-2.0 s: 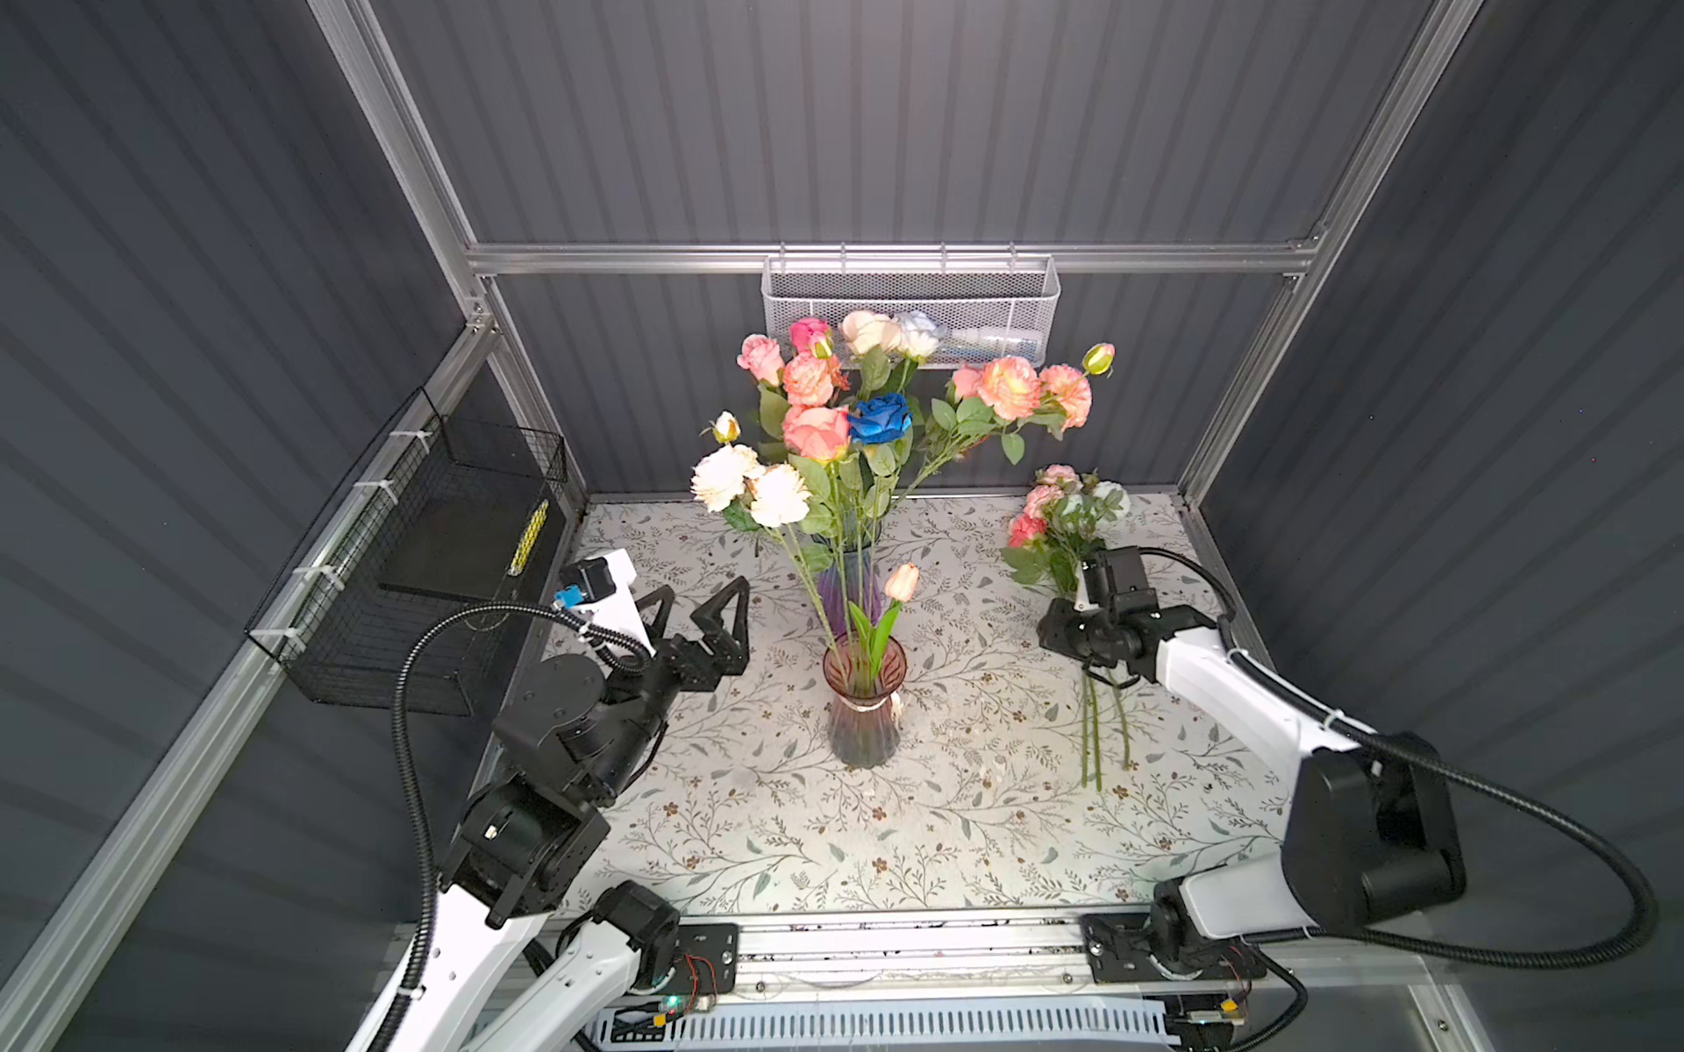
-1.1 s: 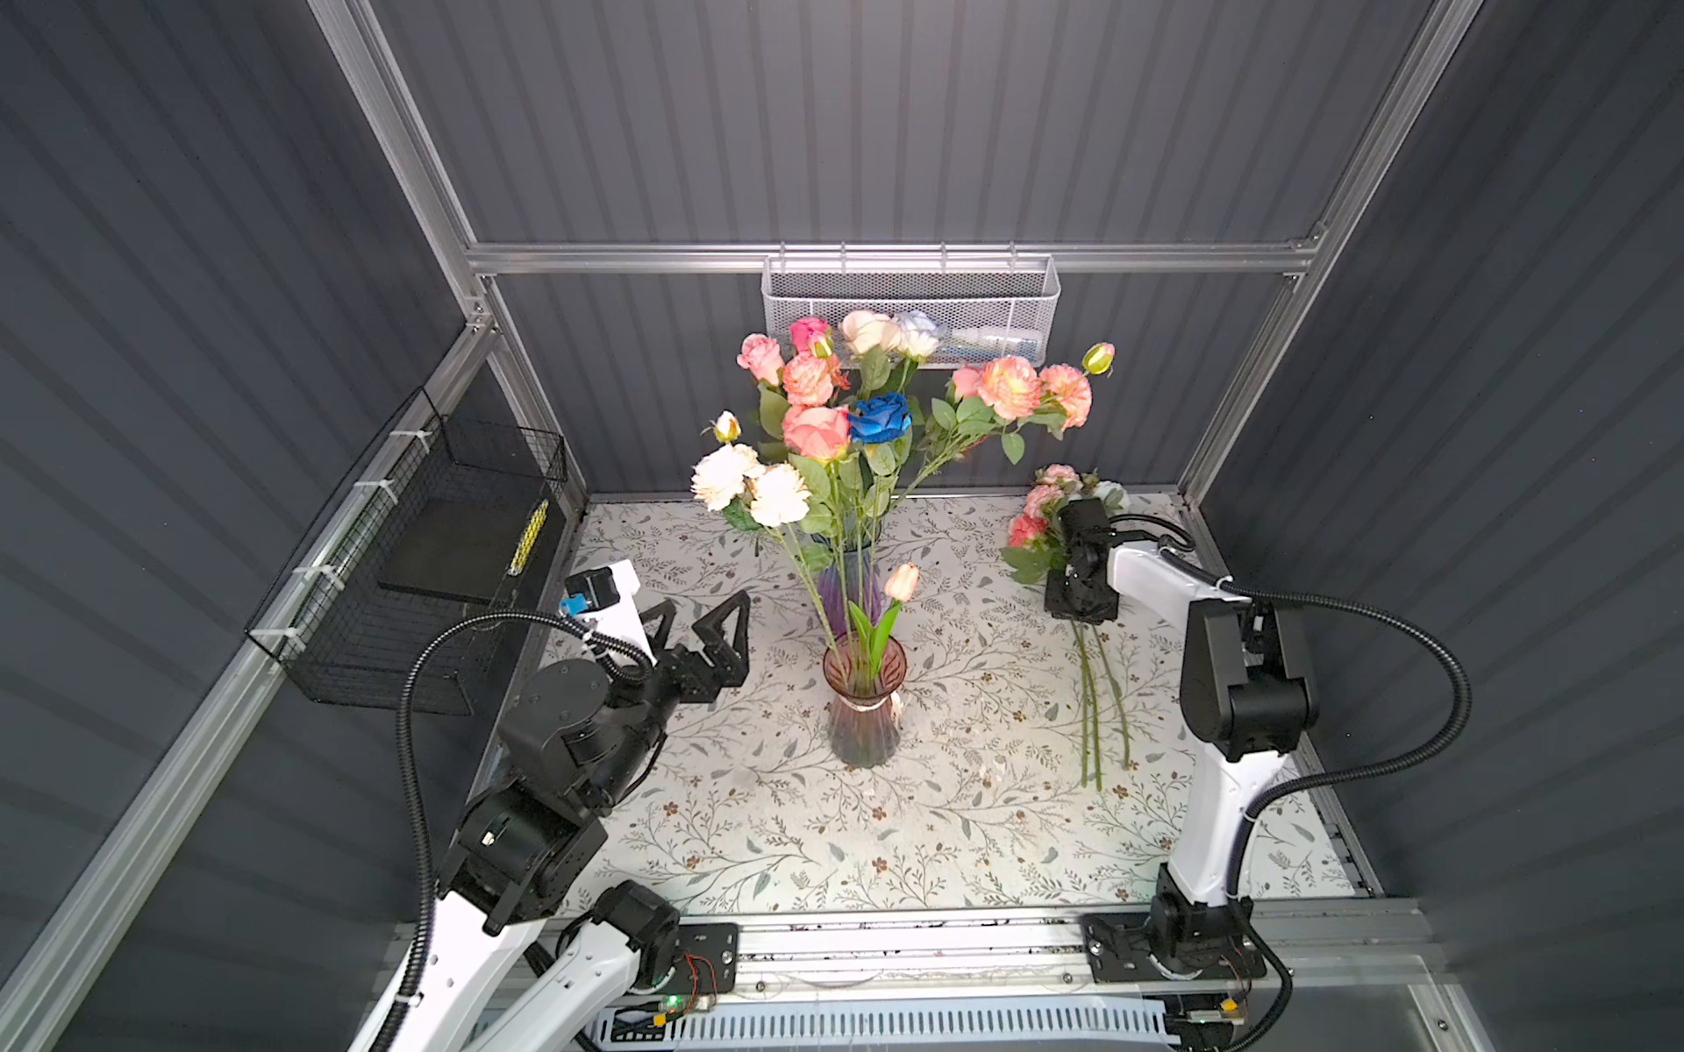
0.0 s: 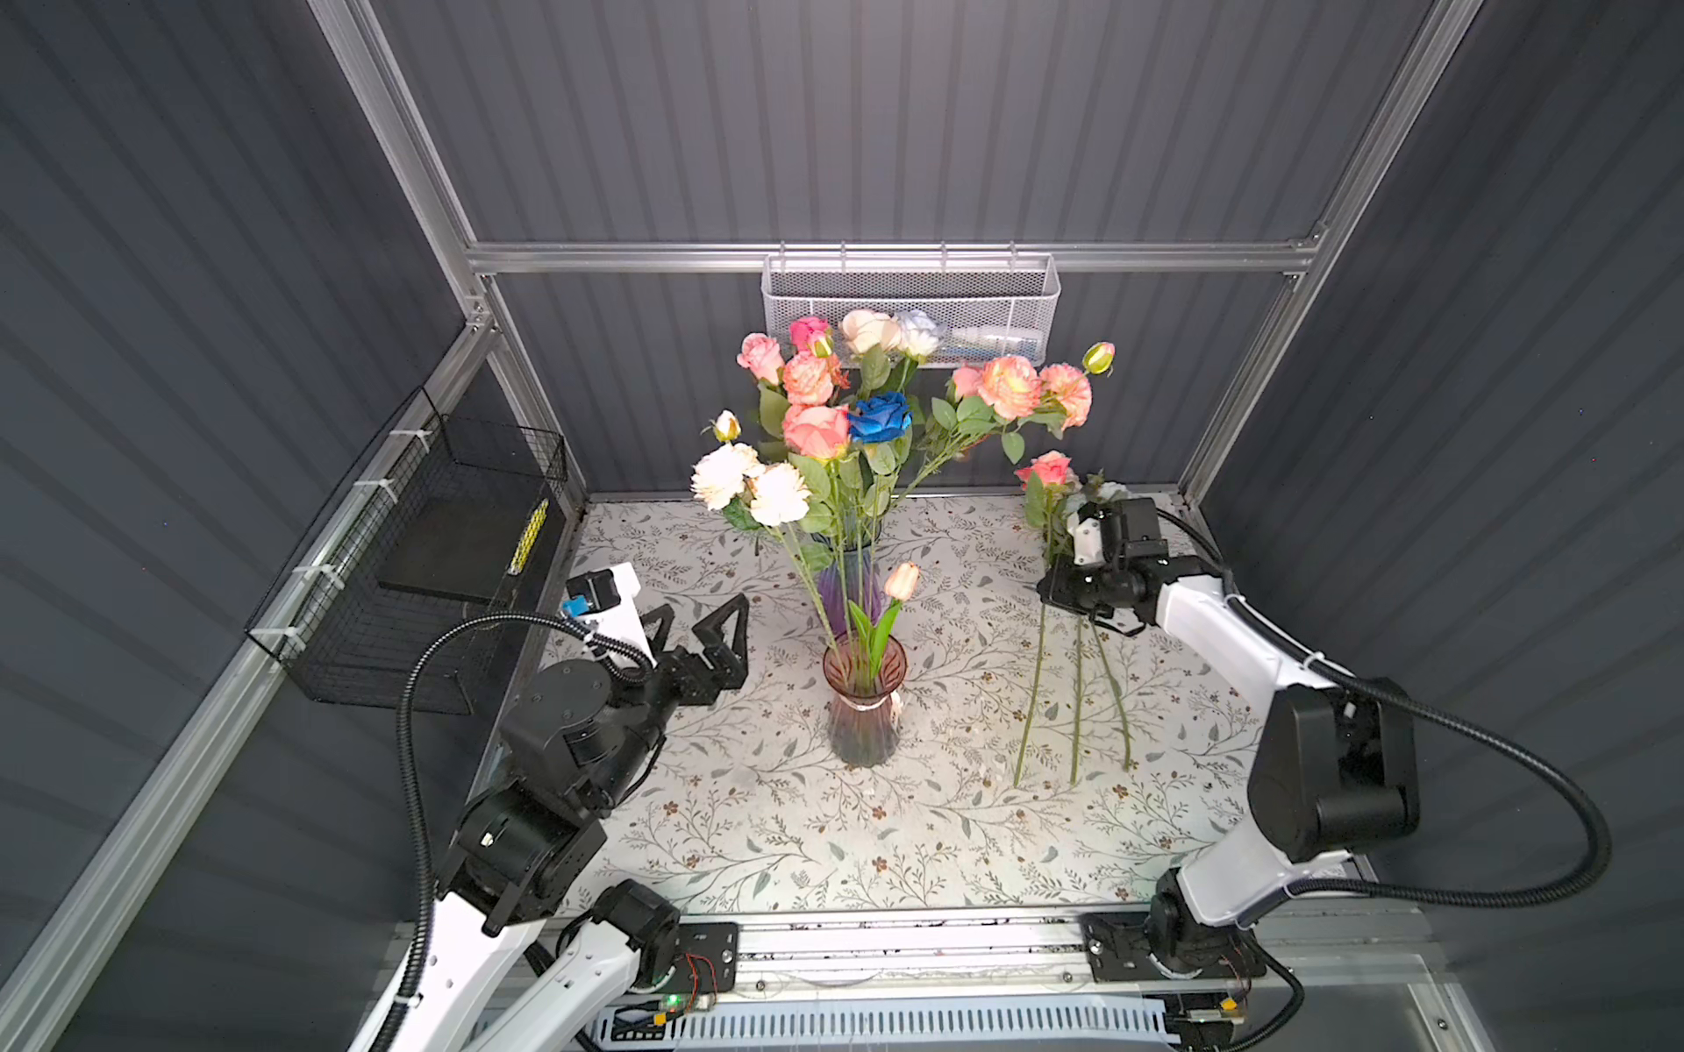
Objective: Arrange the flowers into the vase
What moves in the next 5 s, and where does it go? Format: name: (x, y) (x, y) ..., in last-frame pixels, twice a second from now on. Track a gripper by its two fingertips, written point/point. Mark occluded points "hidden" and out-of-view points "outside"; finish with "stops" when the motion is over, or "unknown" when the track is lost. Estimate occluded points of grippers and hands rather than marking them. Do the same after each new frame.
coral pink rose stem: (1045, 586) (1106, 564) (1050, 511) (917, 454) (840, 492) (808, 547) (781, 577) (755, 608) stops
robot's right gripper: (1040, 586)/(1042, 587) (1098, 577)/(1099, 578) (1044, 548)/(1046, 548) (889, 480)/(891, 479) (843, 486)/(845, 485) (844, 584)/(851, 579) (869, 615)/(901, 592) (976, 621)/(1007, 617) (1071, 612)/(1093, 621) (1090, 637)/(1112, 642) (1091, 642)/(1096, 643)

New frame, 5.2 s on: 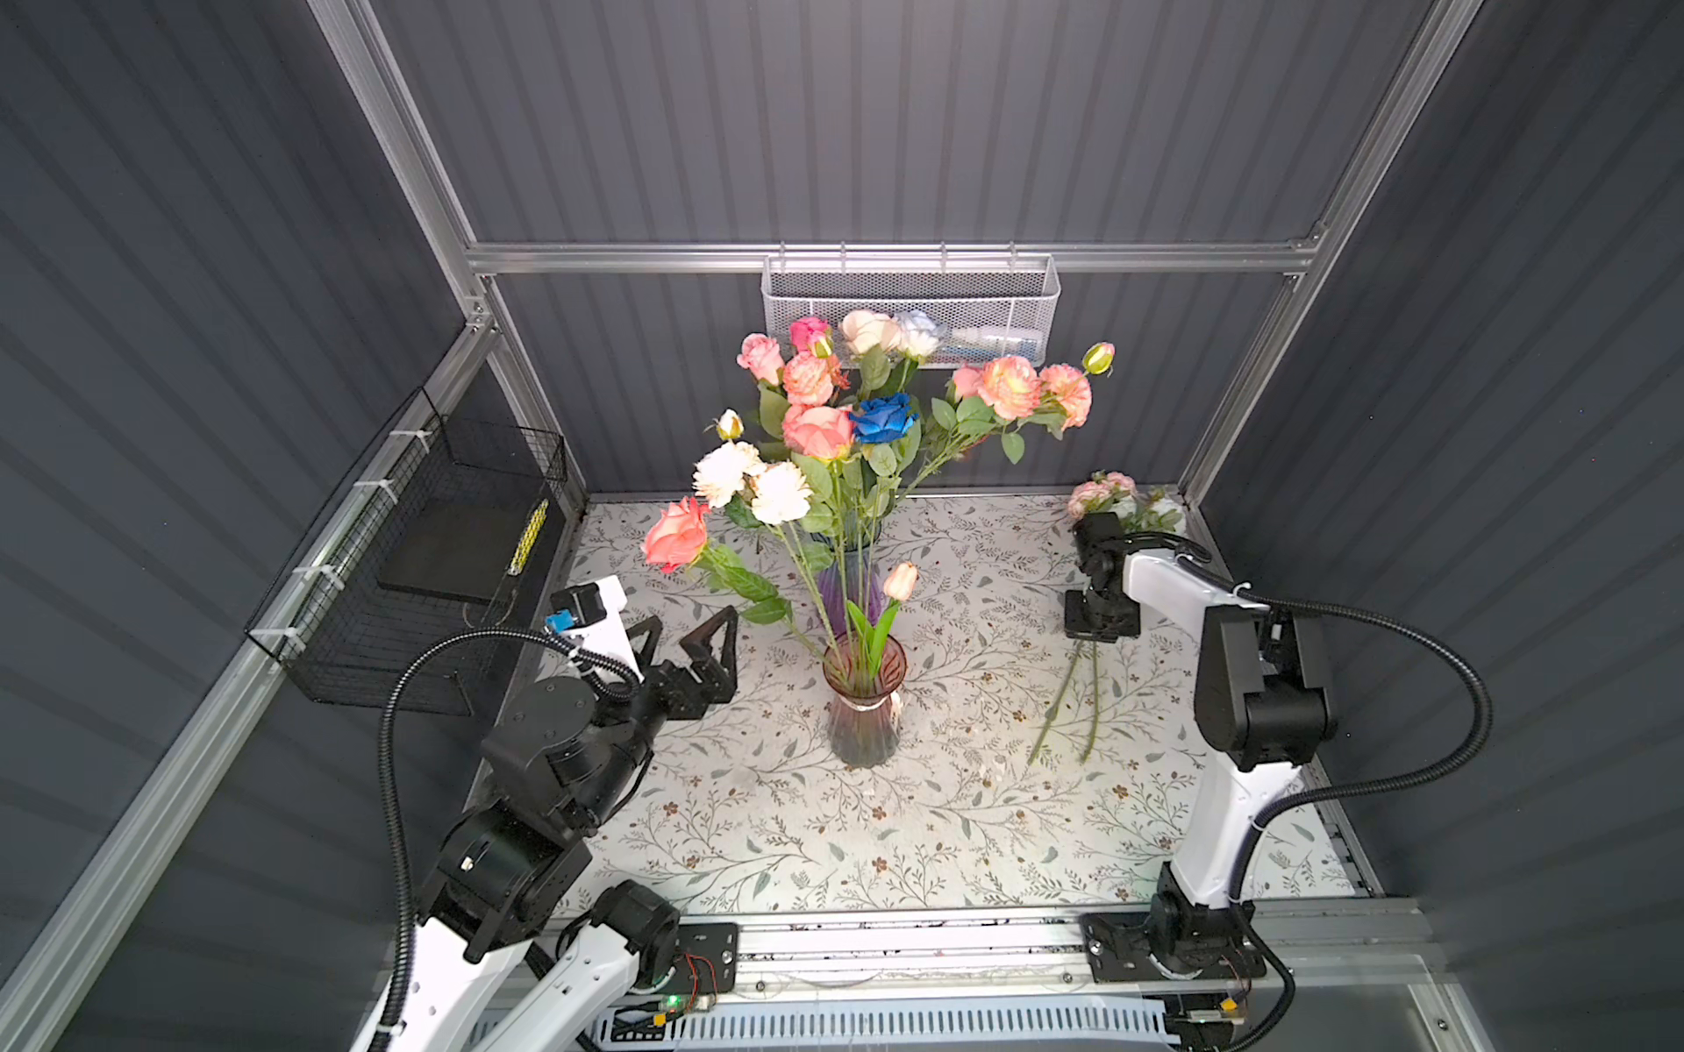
light pink multi-bloom flower stem: (1097, 589) (1116, 547) (1187, 455) (1152, 314) (1020, 355) (876, 425) (802, 495) stops
robot's left gripper: (663, 619)/(735, 612) (666, 617)/(738, 609) (661, 612)/(733, 604) (647, 599)/(721, 594) (630, 601)/(706, 594) (631, 603)/(707, 596) (638, 603)/(714, 597) (648, 604)/(723, 599) (648, 606)/(724, 602) stops
robot's right gripper: (1092, 634)/(1094, 634) (1094, 618)/(1096, 618) (1130, 568)/(1133, 568) (1071, 508)/(1074, 507) (882, 512)/(884, 511) (843, 573)/(845, 571) (857, 630)/(891, 606) (940, 647)/(978, 636) (1065, 638)/(1098, 655) (1079, 612)/(1105, 627) (1085, 625)/(1094, 631)

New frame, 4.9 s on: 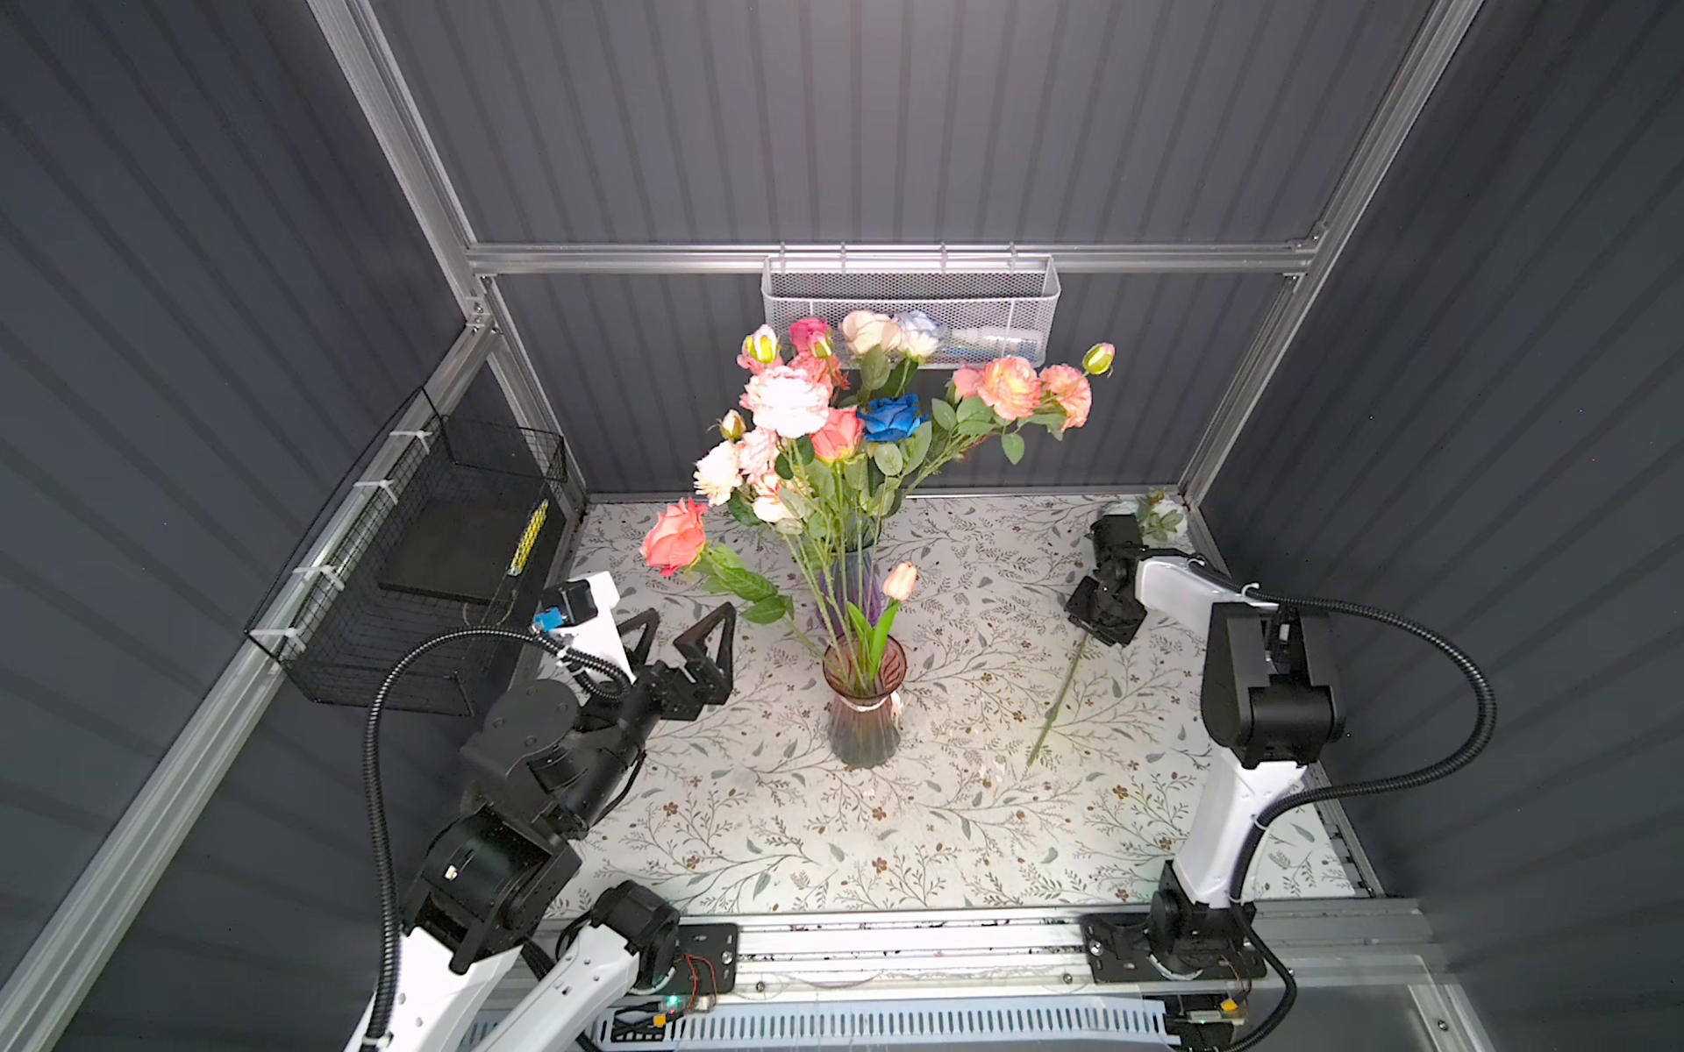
pale blue-white flower stem: (1105, 592) (1110, 594) (1103, 608) (1098, 559) (1105, 493) (990, 452) (850, 457) (809, 374) (813, 338) (861, 436) (885, 482)
robot's left gripper: (661, 612)/(733, 608) (662, 612)/(735, 608) (668, 609)/(740, 609) (723, 606)/(788, 628) (767, 598)/(823, 631) (827, 553)/(860, 598) (870, 541)/(885, 572) (870, 520)/(871, 523) (874, 463)/(877, 466) (864, 526)/(888, 546) (771, 500)/(832, 543)
robot's right gripper: (1082, 621)/(1097, 630) (1090, 622)/(1091, 623) (1081, 641)/(1082, 642) (1062, 641)/(1063, 641) (1105, 633)/(1107, 633) (976, 606)/(977, 605) (868, 624)/(869, 622) (884, 639)/(903, 607) (993, 624)/(1018, 592) (993, 632)/(1024, 599) (991, 644)/(1030, 605)

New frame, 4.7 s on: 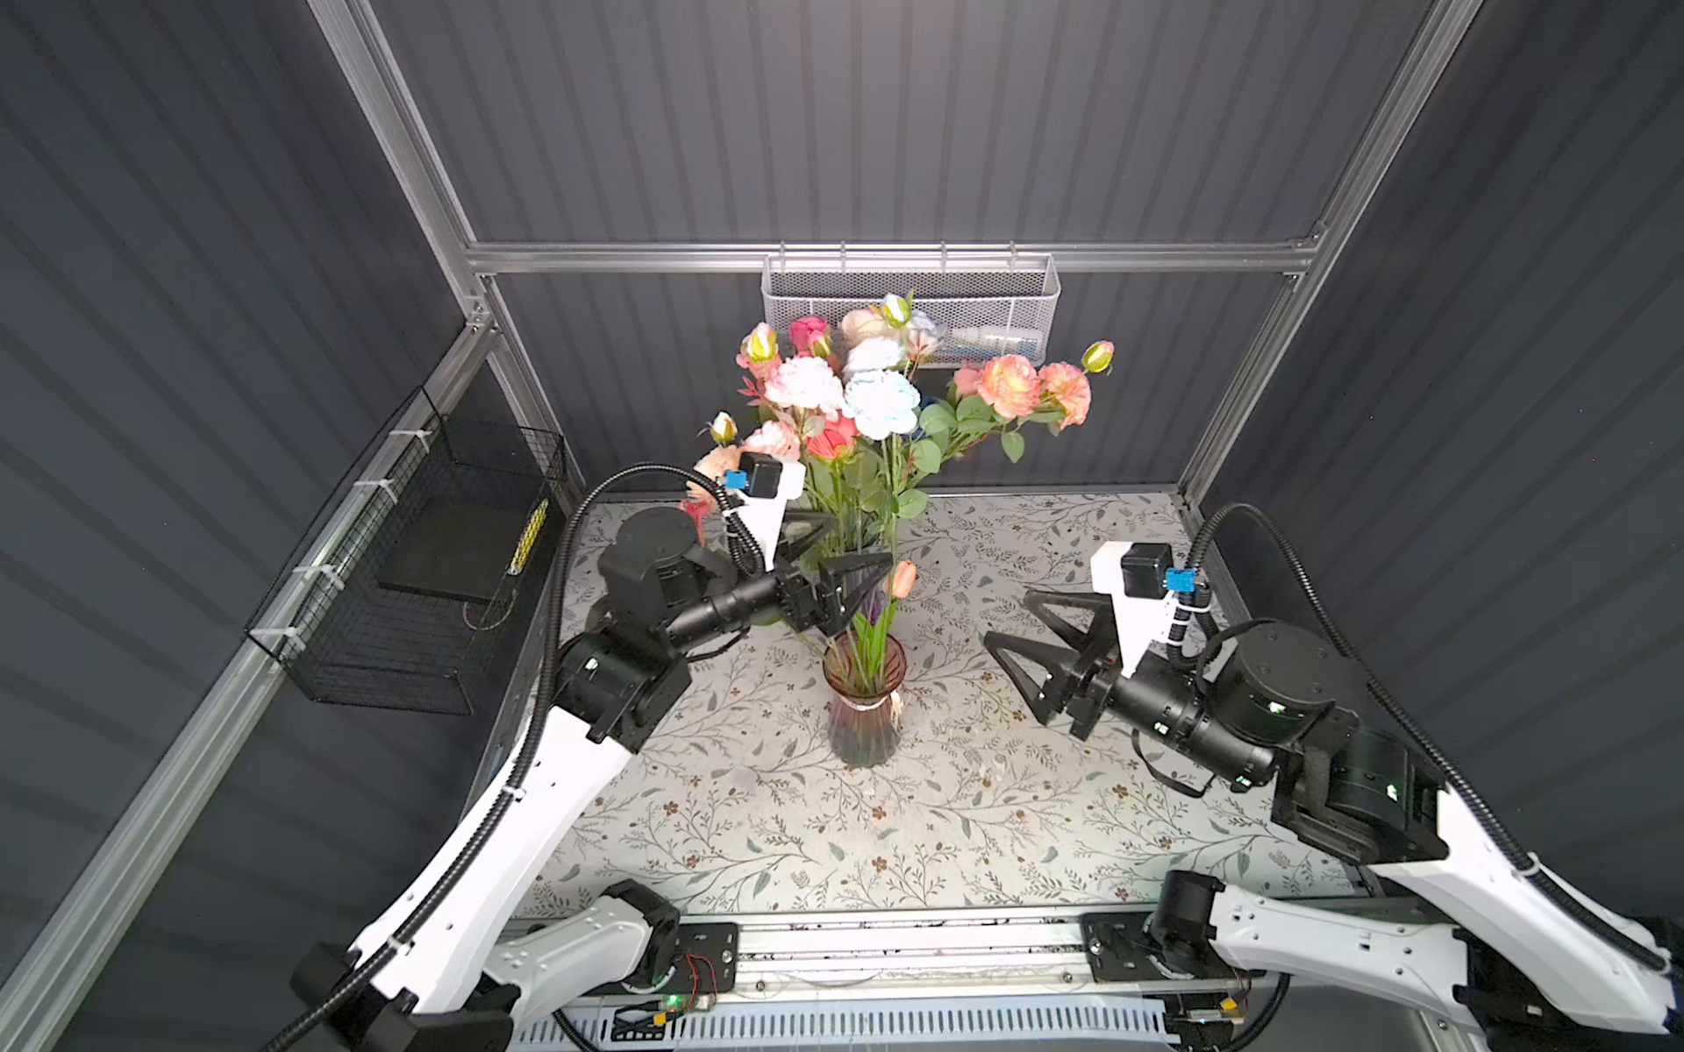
robot's left gripper: (836, 520)/(888, 560) (680, 541)/(748, 574) (624, 685)/(692, 665) (630, 700)/(700, 664) (598, 686)/(659, 650) (607, 660)/(669, 637) (639, 655)/(700, 644) stops
robot's right gripper: (989, 636)/(1024, 598) (998, 652)/(1047, 612) (987, 662)/(1047, 630) (993, 669)/(1052, 640) (1010, 675)/(1069, 648) (1055, 643)/(1127, 639) (1086, 613)/(1156, 627) (1123, 622)/(1188, 638) (1103, 625)/(1163, 632) stops

